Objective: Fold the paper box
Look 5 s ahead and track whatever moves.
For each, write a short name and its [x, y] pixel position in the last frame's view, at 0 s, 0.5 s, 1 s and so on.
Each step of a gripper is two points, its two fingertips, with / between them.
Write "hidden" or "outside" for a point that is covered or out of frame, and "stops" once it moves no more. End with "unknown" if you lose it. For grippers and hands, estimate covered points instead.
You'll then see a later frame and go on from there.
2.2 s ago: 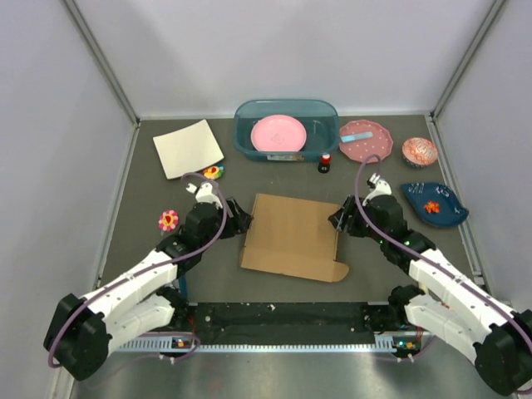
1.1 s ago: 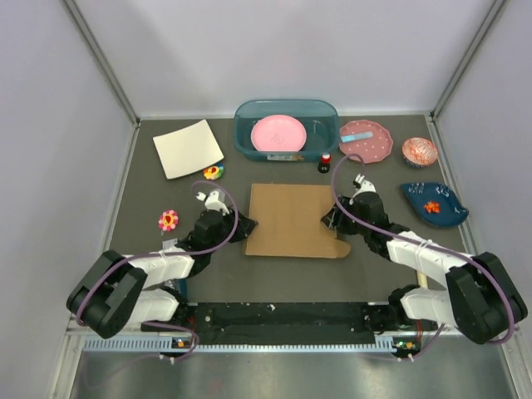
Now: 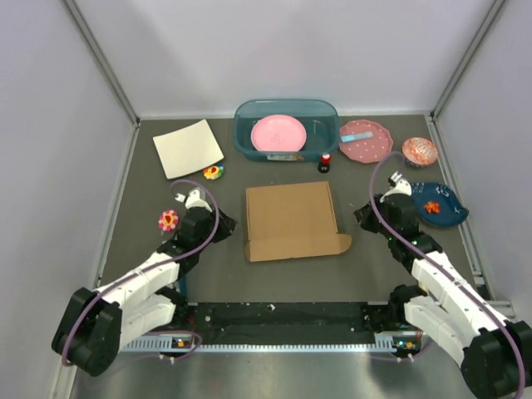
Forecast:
robot's left gripper: [230, 223]/[235, 221] [240, 231]/[243, 230] [243, 231]/[246, 229] [245, 229]/[246, 228] [246, 224]/[246, 224] [244, 237]/[244, 237] [244, 232]/[244, 232] [248, 235]/[248, 235] [247, 232]/[247, 232] [246, 223]/[246, 223] [244, 218]/[244, 218]
robot's right gripper: [355, 212]/[356, 212] [342, 218]/[342, 218] [339, 225]/[339, 225] [338, 228]/[338, 228] [338, 229]/[338, 229] [338, 229]/[338, 229] [338, 228]/[338, 228] [338, 230]/[338, 230] [343, 223]/[343, 223] [347, 215]/[347, 215] [345, 217]/[345, 217]

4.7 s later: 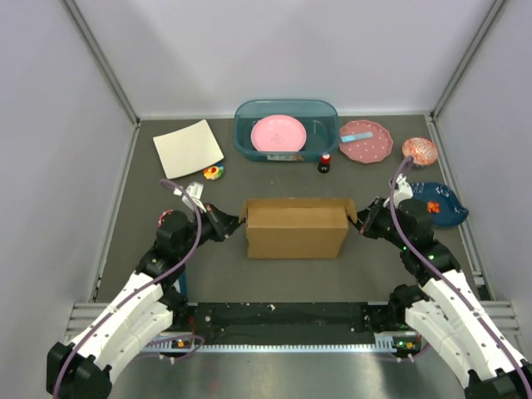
robot's left gripper: [245, 219]/[245, 219] [243, 219]/[243, 219] [225, 226]/[226, 226] [191, 216]/[208, 209] [200, 207]/[216, 205] [213, 204]/[229, 205] [224, 209]/[238, 213] [232, 212]/[240, 215] [237, 214]/[239, 214] stops
robot's right gripper: [347, 217]/[347, 217] [344, 217]/[344, 217] [355, 223]/[360, 225] [359, 206]/[378, 205] [346, 209]/[363, 206] [344, 207]/[353, 205] [343, 207]/[350, 205] [343, 206]/[349, 205] [343, 206]/[345, 206] stops

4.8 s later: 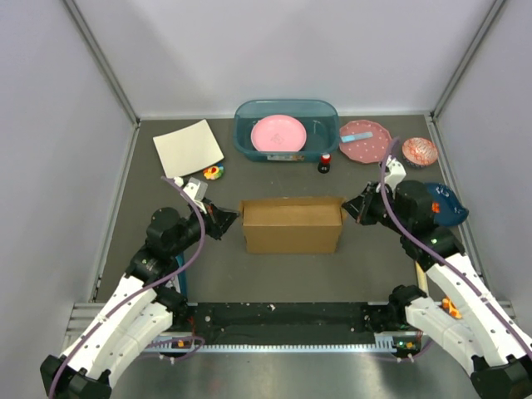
brown cardboard box: [292, 226] [290, 226] [289, 226] [288, 226] [287, 226] [286, 226] [285, 226] [285, 228] stops
robot's left gripper: [239, 212]/[239, 212] [238, 212]/[238, 212] [237, 211]/[237, 211] [237, 211]/[237, 211] [235, 209]/[235, 209] [235, 210]/[235, 210] [233, 209]/[238, 210] [230, 212]/[236, 214] [227, 214]/[231, 215] [222, 218]/[229, 219] [228, 219]/[228, 219]
robot's right gripper: [342, 204]/[342, 204] [340, 205]/[340, 205] [339, 206]/[339, 206] [338, 207]/[338, 207] [334, 207]/[334, 207] [335, 207]/[335, 207] [334, 207]/[334, 207] [333, 208]/[333, 208] [333, 209]/[333, 209] stops

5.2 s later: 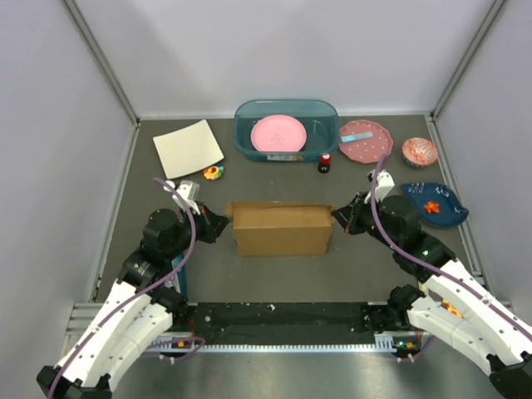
brown cardboard box: [282, 229] [282, 228] [281, 228] [279, 228] [279, 228] [283, 226] [283, 225] [287, 223] stops
robot's left gripper: [230, 218]/[230, 218] [233, 216]/[233, 216] [232, 216]/[232, 216] [227, 215]/[227, 215] [230, 214]/[230, 214] [233, 215]/[233, 215] [233, 215]/[233, 215] [238, 212]/[238, 212] [239, 212]/[242, 213] [229, 208]/[239, 210] [230, 202]/[241, 204]
robot's right gripper: [332, 212]/[332, 212] [332, 212]/[332, 212] [331, 213]/[331, 213] [330, 214]/[330, 214] [329, 215]/[329, 215] [328, 218]/[335, 217] [334, 210]/[344, 209] stops

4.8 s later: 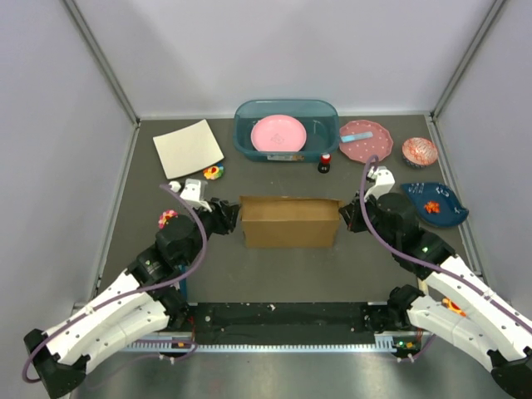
robot's left gripper: [227, 202]/[239, 203] [234, 202]/[240, 203] [240, 203]/[240, 203] [243, 206]/[243, 206] [245, 207]/[245, 207] [246, 210]/[246, 210] [248, 209]/[248, 209] [249, 209]/[249, 209] [244, 213]/[250, 214] [235, 216]/[241, 217] [236, 206]/[243, 208]

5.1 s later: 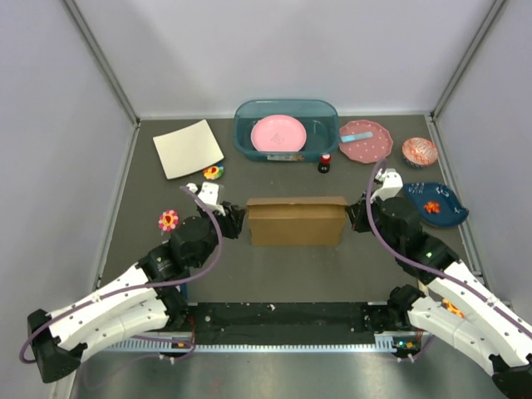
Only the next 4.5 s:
robot's left gripper: [237, 206]/[244, 208] [244, 203]/[248, 204] [247, 203]/[247, 203] [249, 205]/[249, 205] [250, 207]/[250, 207] [252, 208]/[252, 208] stops

